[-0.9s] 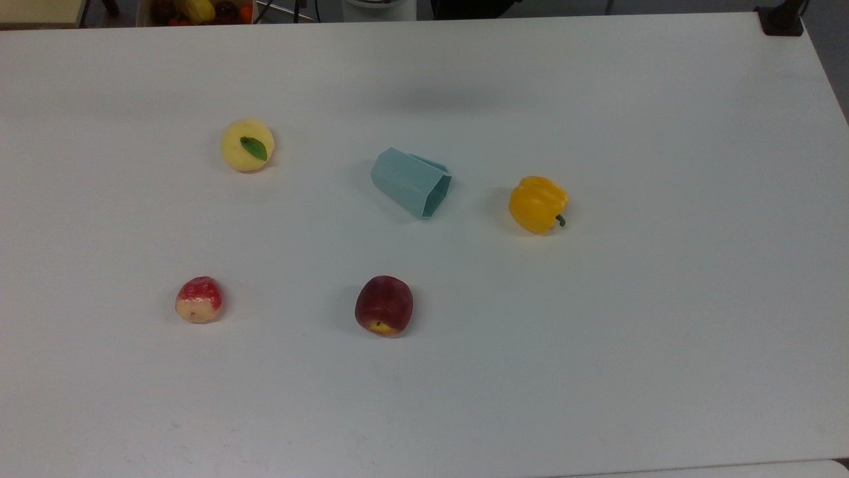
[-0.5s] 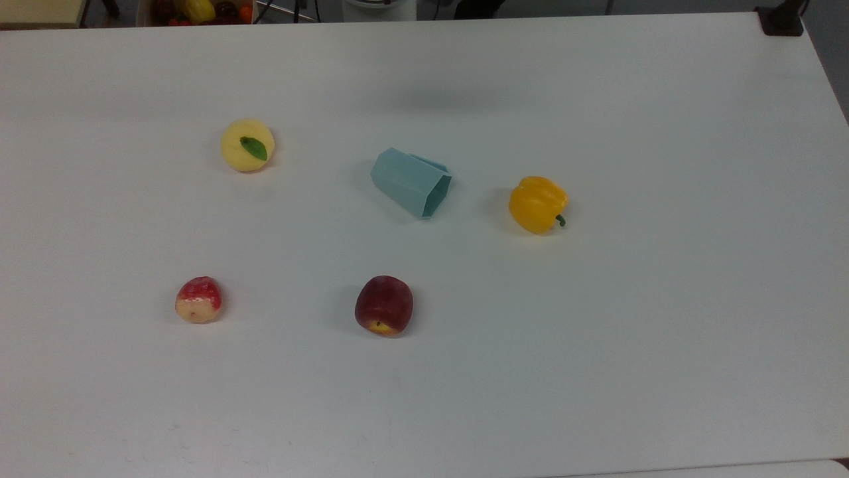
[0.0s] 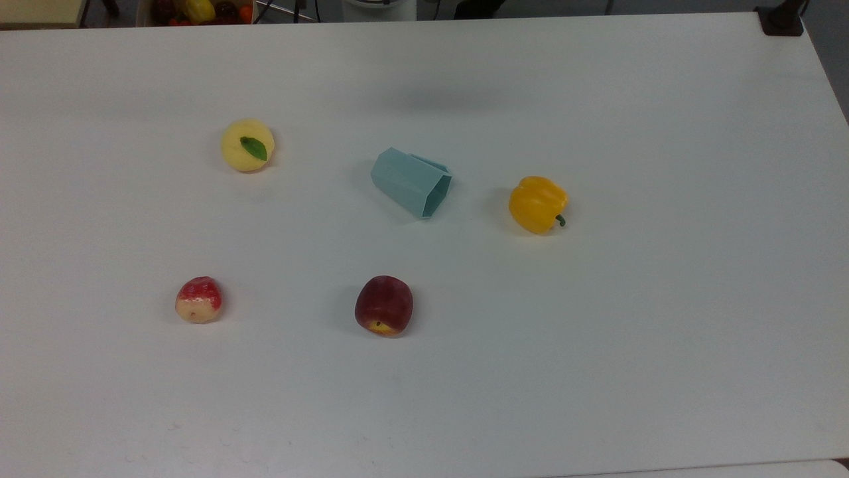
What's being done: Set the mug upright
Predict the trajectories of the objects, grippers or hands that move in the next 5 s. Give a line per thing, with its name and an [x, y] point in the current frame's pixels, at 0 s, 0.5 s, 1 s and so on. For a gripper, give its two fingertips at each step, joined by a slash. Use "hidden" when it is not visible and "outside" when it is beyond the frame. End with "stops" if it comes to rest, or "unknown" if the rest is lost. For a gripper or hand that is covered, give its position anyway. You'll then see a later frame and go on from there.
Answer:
light blue faceted mug: [411, 182] [411, 182] [411, 182] [411, 182] [411, 182] [411, 182] [411, 182] [407, 180] [402, 173] [404, 156] [404, 125]
black two-finger gripper: outside outside outside [342, 91]/[411, 125] [381, 139]/[440, 176] [406, 173]/[459, 211] [401, 172]/[451, 208] [384, 159]/[429, 192] [389, 160]/[413, 176] [394, 154]/[402, 158] [377, 134]/[386, 134]

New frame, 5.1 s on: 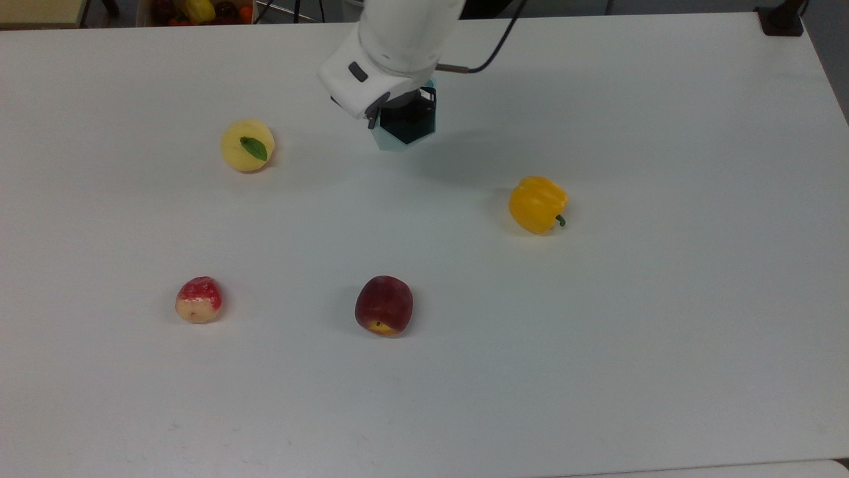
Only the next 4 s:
light blue faceted mug: [403, 116] [374, 129] [362, 145] [366, 158] stops
black two-finger gripper: [371, 127]/[381, 126] [347, 152]/[355, 147] [340, 169]/[348, 164] [346, 182]/[354, 176] [334, 193]/[373, 172] [317, 168]/[384, 142] [312, 66]/[392, 55] outside outside

